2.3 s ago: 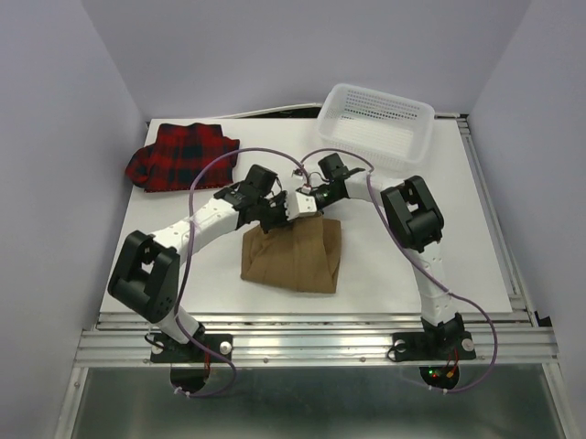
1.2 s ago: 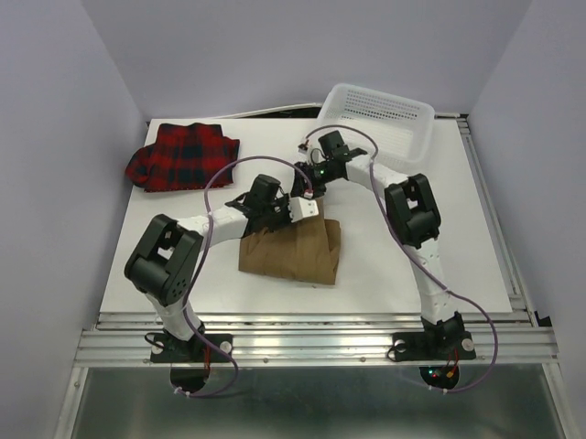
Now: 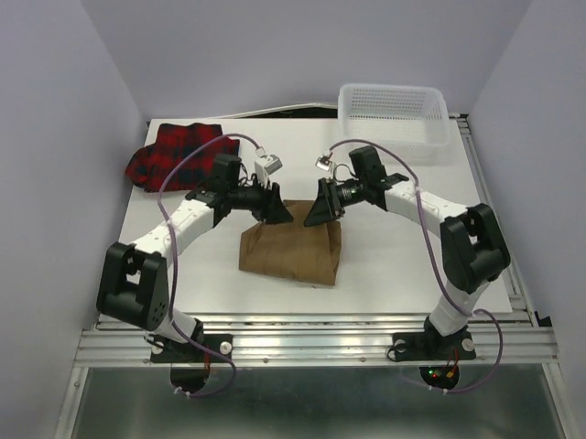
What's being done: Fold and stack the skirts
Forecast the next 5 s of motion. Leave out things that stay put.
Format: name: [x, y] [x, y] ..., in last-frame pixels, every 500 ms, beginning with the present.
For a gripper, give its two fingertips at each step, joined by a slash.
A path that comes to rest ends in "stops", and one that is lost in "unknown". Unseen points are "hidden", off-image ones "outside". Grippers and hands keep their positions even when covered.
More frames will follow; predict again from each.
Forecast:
brown skirt: [292, 243] [295, 234] [304, 223] stops
robot's left gripper: [287, 213]/[293, 218] [286, 216]/[288, 216] [236, 156]/[261, 164] [186, 192]/[212, 187] [188, 211]/[214, 204] [194, 215]/[219, 208] [209, 221]/[231, 215] [205, 215]/[228, 209] [204, 216]/[227, 210] [231, 225]/[249, 221] [244, 231]/[263, 225]
robot's right gripper: [303, 223]/[306, 224] [312, 228]/[318, 228] [302, 198]/[315, 190] [250, 208]/[267, 198] [255, 224]/[269, 216] [262, 215]/[262, 215] [262, 219]/[274, 211] [252, 212]/[263, 205] [257, 220]/[260, 218] [257, 223]/[257, 223] [257, 215]/[257, 215]

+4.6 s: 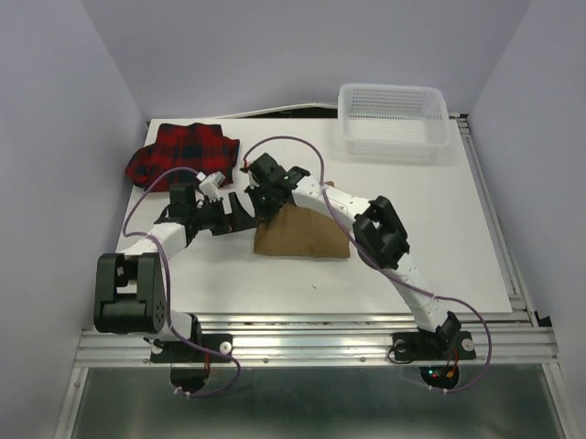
brown skirt: [303, 222] [301, 222] [302, 222] [303, 221] [294, 202] [267, 158] [247, 140] [232, 122] [213, 128] [195, 140] [186, 145]
robot's left gripper: [240, 226]/[257, 223] [244, 231]/[263, 225] [267, 230]/[281, 223] [280, 226]/[289, 218] [282, 215]/[283, 215] [250, 159]/[252, 159] [234, 135]/[237, 136] [221, 110]/[224, 110] [183, 144]/[185, 144] [165, 159]/[174, 155] [125, 154]/[153, 146]
robot's right gripper: [257, 220]/[257, 220] [256, 214]/[256, 214] [256, 208]/[256, 208] [258, 202]/[258, 202] [260, 186]/[284, 178] [310, 141]/[338, 137] [309, 154]/[337, 150] stops

